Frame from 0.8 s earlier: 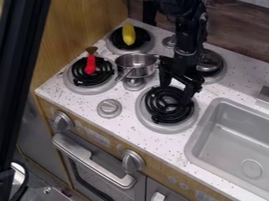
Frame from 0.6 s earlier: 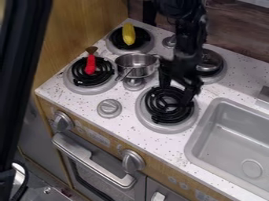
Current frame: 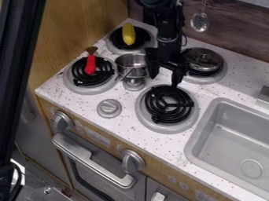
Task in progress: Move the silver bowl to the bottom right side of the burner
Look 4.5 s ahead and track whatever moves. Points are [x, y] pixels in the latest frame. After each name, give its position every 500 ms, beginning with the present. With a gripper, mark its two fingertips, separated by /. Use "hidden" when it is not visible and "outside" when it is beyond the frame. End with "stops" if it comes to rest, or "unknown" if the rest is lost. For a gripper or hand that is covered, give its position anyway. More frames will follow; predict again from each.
silver pot with wire handle: [135, 66] [135, 66] [135, 66] [137, 67] [132, 67] [131, 70] [139, 81] [163, 97] [166, 103] [166, 103]
black robot gripper: [153, 78]/[174, 87] [144, 63]/[166, 70] [138, 59]/[160, 66] [140, 70]/[157, 76] [145, 77]/[151, 80] [146, 78]/[151, 81] [154, 81]/[158, 83] [179, 104]/[184, 107] [182, 115]/[187, 118] [173, 110]/[189, 121]

